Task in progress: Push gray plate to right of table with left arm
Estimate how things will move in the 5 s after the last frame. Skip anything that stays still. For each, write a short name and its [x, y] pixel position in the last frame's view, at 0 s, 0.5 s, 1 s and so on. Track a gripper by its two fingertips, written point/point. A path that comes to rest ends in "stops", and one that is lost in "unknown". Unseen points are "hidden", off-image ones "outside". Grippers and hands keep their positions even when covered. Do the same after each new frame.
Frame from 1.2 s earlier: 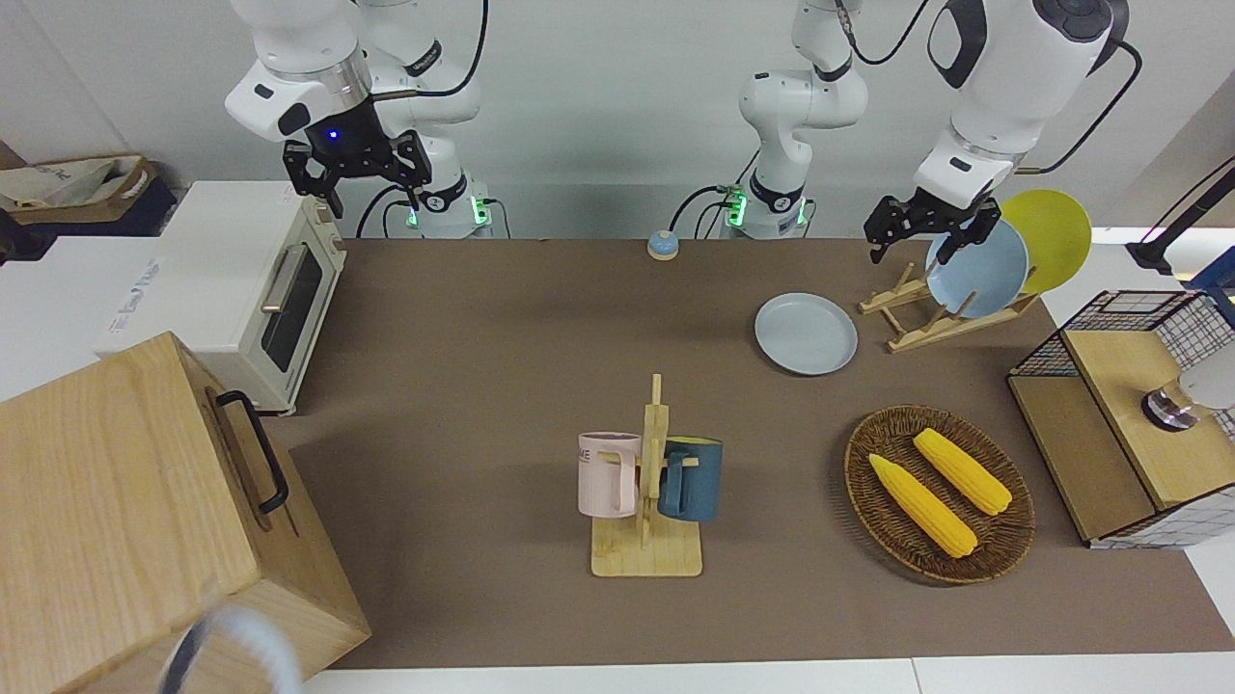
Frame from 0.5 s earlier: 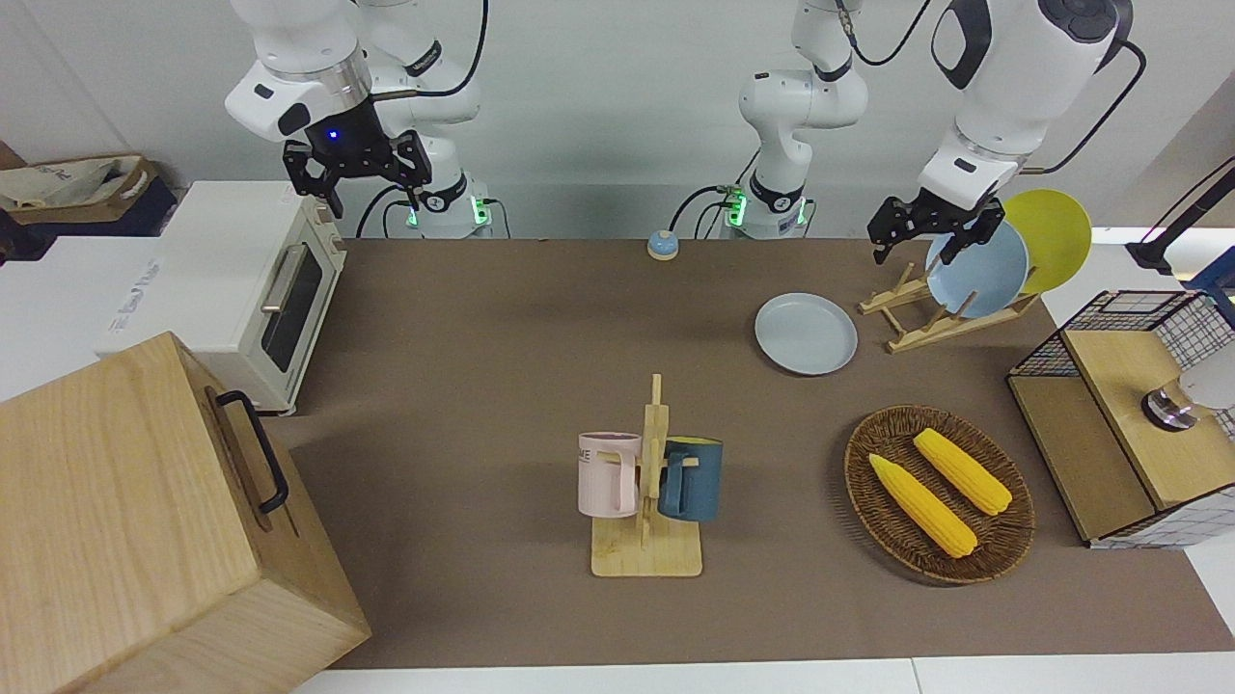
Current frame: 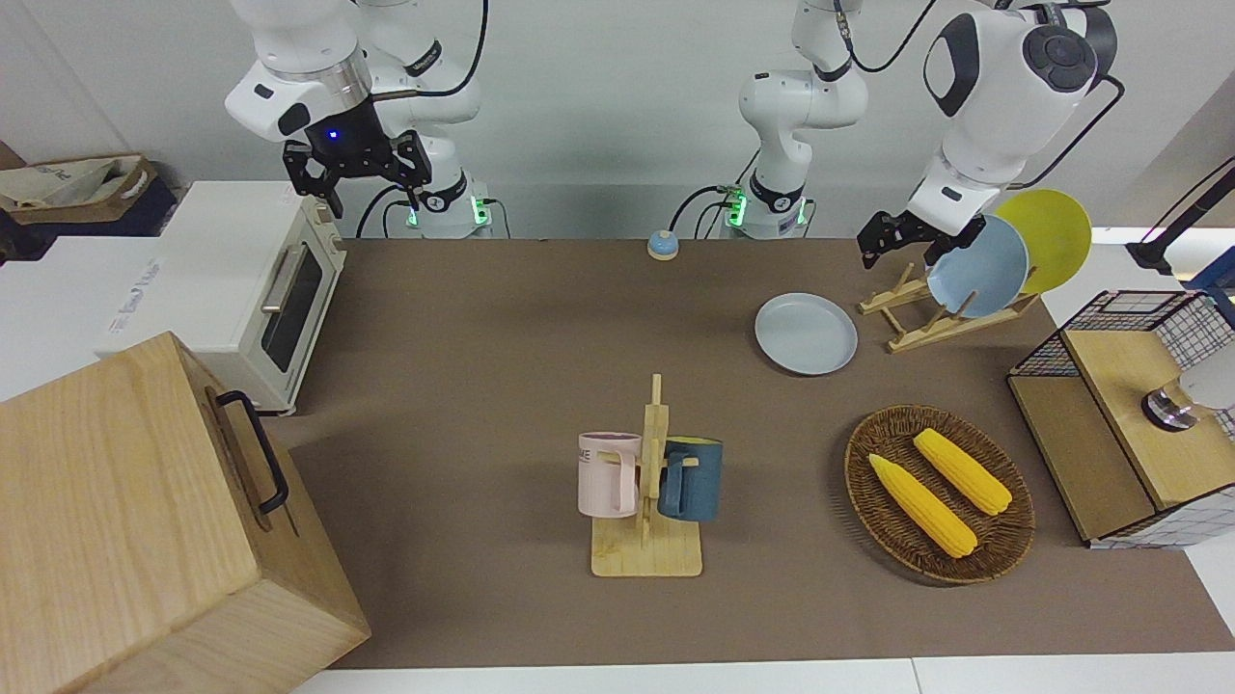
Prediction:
gray plate: [805, 334] [805, 334] [805, 334] [805, 334] [810, 330] [794, 333] [758, 338] [677, 350] [607, 354] [563, 349] [561, 349]
right gripper: [866, 268]/[928, 266] [845, 284]/[900, 281] [824, 301]/[872, 297] [831, 324]/[880, 320] [847, 324]/[858, 324] [831, 327]/[837, 326] [794, 331]/[800, 329] [713, 338]/[719, 336] [641, 338]/[647, 335] [595, 332]/[604, 327] [589, 336]/[611, 325]

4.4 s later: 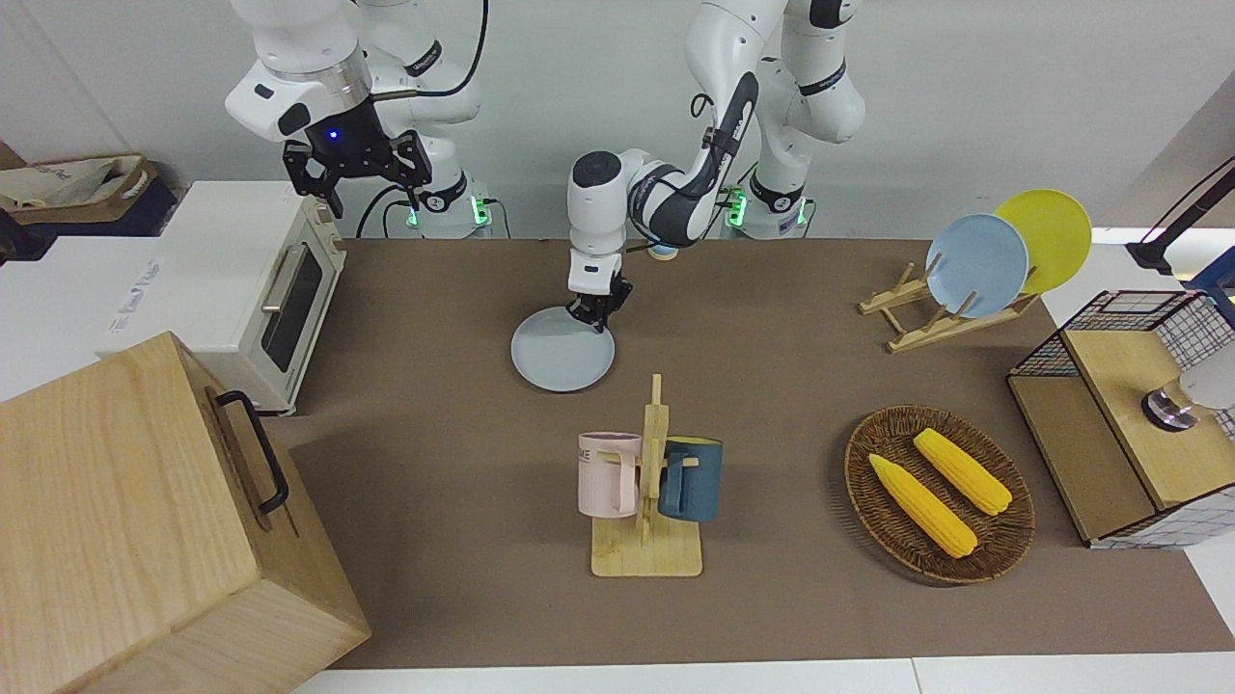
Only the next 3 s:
right gripper: [596, 332]/[602, 328] [590, 335]/[609, 325] [605, 334]/[638, 318] [649, 324]/[700, 304] [754, 300]/[809, 283] [817, 290]/[874, 277] [875, 282]/[935, 276]

